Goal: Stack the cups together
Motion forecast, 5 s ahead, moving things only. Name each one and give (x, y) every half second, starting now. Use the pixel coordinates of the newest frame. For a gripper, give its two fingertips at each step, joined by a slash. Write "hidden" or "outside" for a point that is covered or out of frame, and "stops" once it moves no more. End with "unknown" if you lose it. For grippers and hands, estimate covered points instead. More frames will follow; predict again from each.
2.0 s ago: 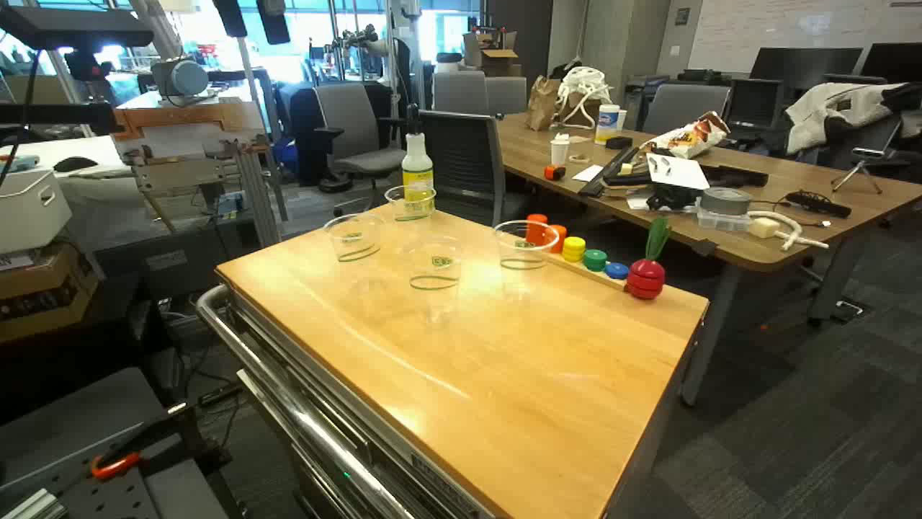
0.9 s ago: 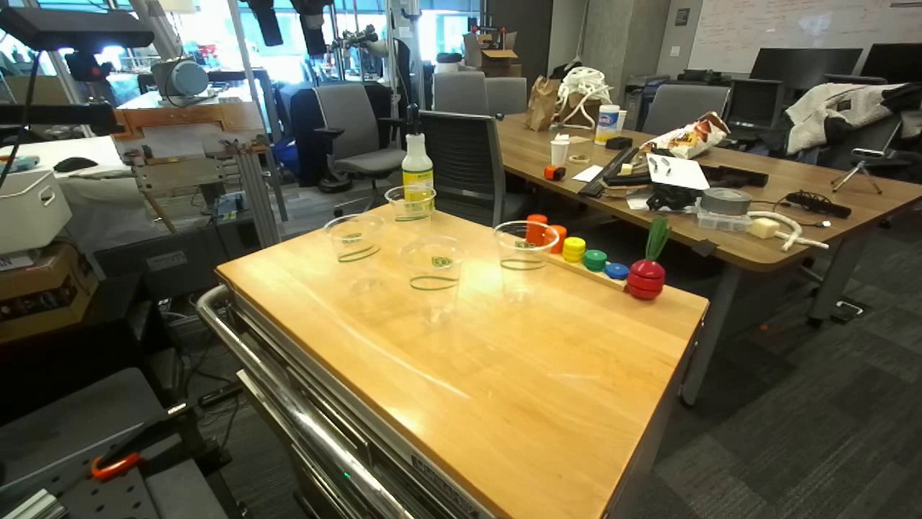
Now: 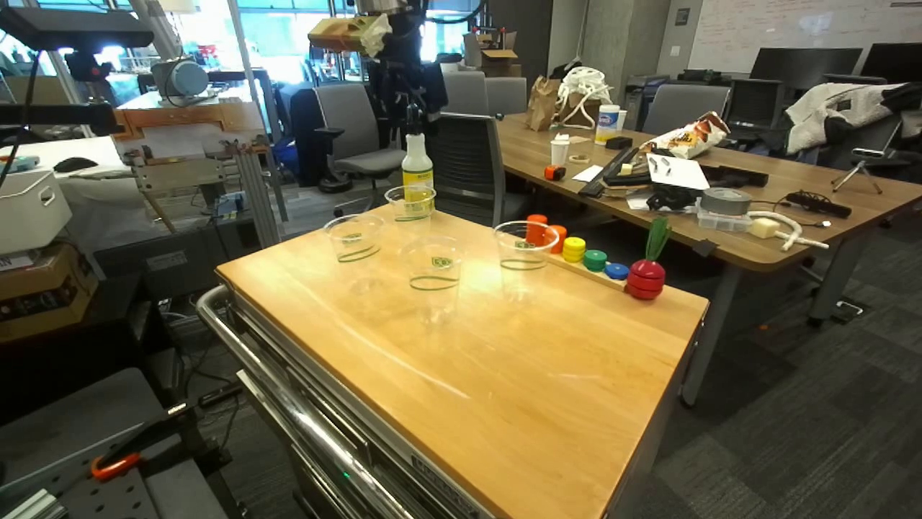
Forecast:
clear plastic cup with green stripe: (412, 218) (412, 218) (412, 218) (410, 217) (408, 215) (413, 206) (445, 120) (509, 127) (507, 186) (496, 217) (504, 235)
clear plastic cup with green stripe: (521, 261) (521, 261) (521, 261) (521, 261) (521, 261) (521, 261) (521, 261) (521, 261) (519, 261) (501, 258) (504, 265)
gripper: (433, 135)/(398, 128) (456, 177)/(423, 167) (440, 202)/(409, 189) (425, 210)/(411, 203) (415, 207)/(413, 206) (419, 196)/(417, 195) (452, 101)/(450, 100) (514, 103)/(513, 101) (510, 164)/(510, 162) (497, 205)/(497, 202) (506, 228)/(505, 225)

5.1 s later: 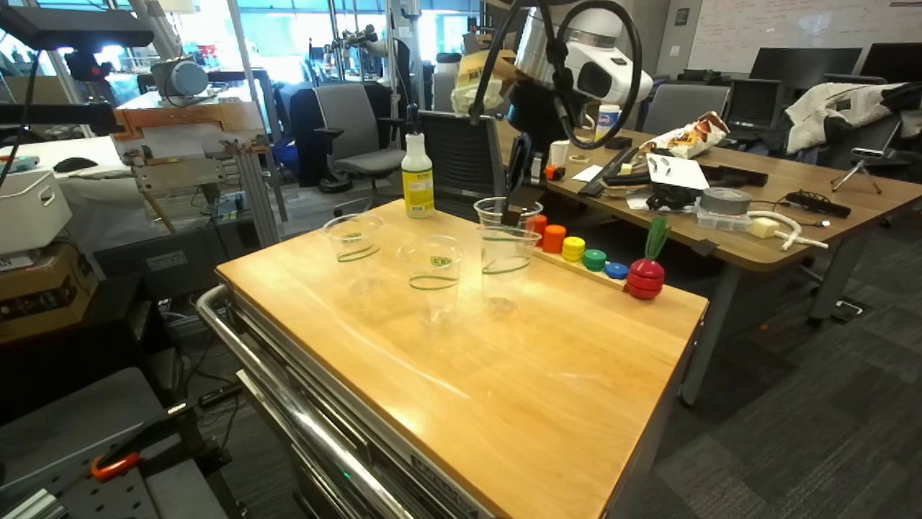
clear plastic cup with green stripe: (506, 239) (506, 236) (500, 250) (500, 265) (500, 265) (500, 265) (502, 253) (509, 227) (488, 205) (460, 184) (432, 163)
clear plastic cup with green stripe: (504, 267) (506, 266) (501, 269) (500, 270) (500, 270) (500, 269) (502, 258) (509, 233) (488, 211) (460, 191) (433, 170)
gripper: (508, 227)/(508, 224) (513, 221)/(512, 219) (501, 242)/(499, 235) (507, 259)/(497, 231) (515, 266)/(501, 231) (500, 275)/(491, 252) (495, 267)/(494, 263) (502, 234)/(502, 231) (520, 150)/(520, 147) (474, 102)/(475, 99) (422, 144)/(423, 141)

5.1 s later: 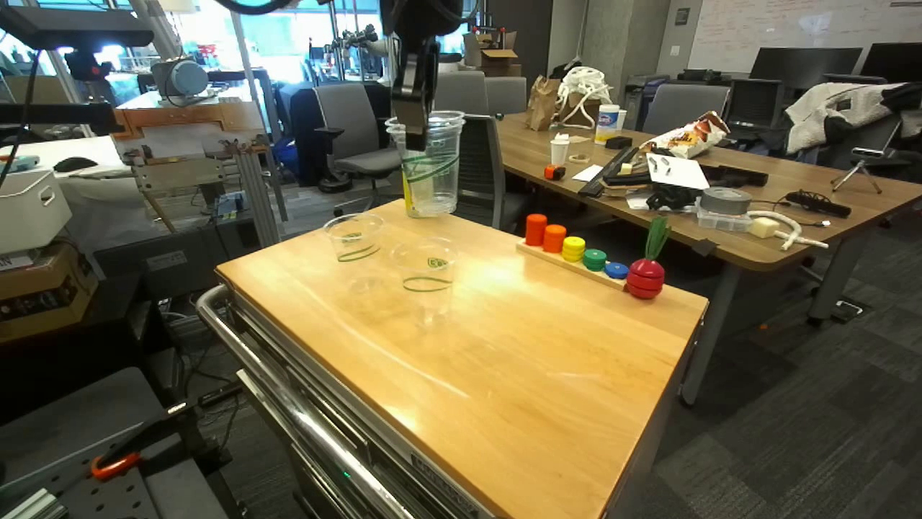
clear plastic cup with green stripe: (428, 160) (416, 197) (413, 231) (418, 260) (420, 281) (418, 280) (418, 280) (419, 279) (427, 275) (444, 245) (434, 170)
clear plastic cup with green stripe: (429, 167) (417, 204) (415, 238) (418, 265) (420, 285) (418, 284) (418, 284) (419, 283) (427, 279) (444, 250) (434, 175)
clear plastic cup with green stripe: (426, 283) (426, 283) (424, 285) (422, 288) (420, 289) (419, 288) (419, 288) (420, 287) (427, 284) (443, 255) (435, 179)
gripper: (417, 151)/(418, 148) (401, 191)/(402, 187) (399, 224)/(400, 220) (405, 242)/(408, 233) (399, 253)/(406, 220) (403, 269)/(407, 229) (415, 300)/(413, 263) (427, 293)/(424, 273) (437, 278)/(436, 274) (445, 259)/(446, 256) (445, 155)/(445, 152)

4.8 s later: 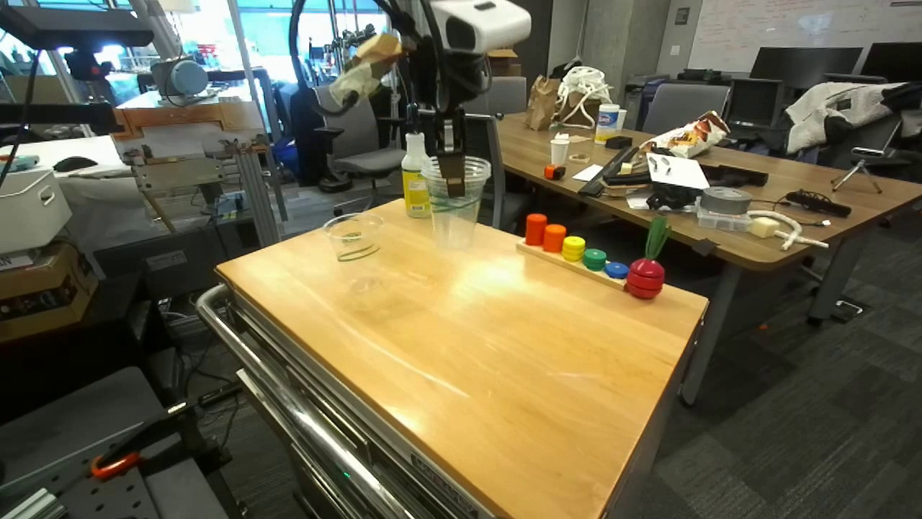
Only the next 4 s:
clear plastic cup with green stripe: (455, 199) (401, 126) (376, 140) (352, 159) (335, 175) (332, 187) (338, 204) (344, 224) (351, 244)
clear plastic cup with green stripe: (455, 203) (403, 132) (377, 145) (354, 164) (336, 180) (334, 192) (339, 208) (346, 228) (353, 247)
clear plastic cup with green stripe: (455, 208) (404, 137) (379, 151) (355, 170) (338, 185) (335, 198) (340, 213) (347, 232) (353, 250)
gripper: (457, 198)/(457, 195) (404, 119)/(403, 116) (365, 127)/(364, 124) (349, 158)/(348, 154) (336, 169)/(335, 166) (334, 188)/(334, 184) (342, 195)/(340, 192) (352, 209)/(343, 187) (355, 187)/(339, 160)

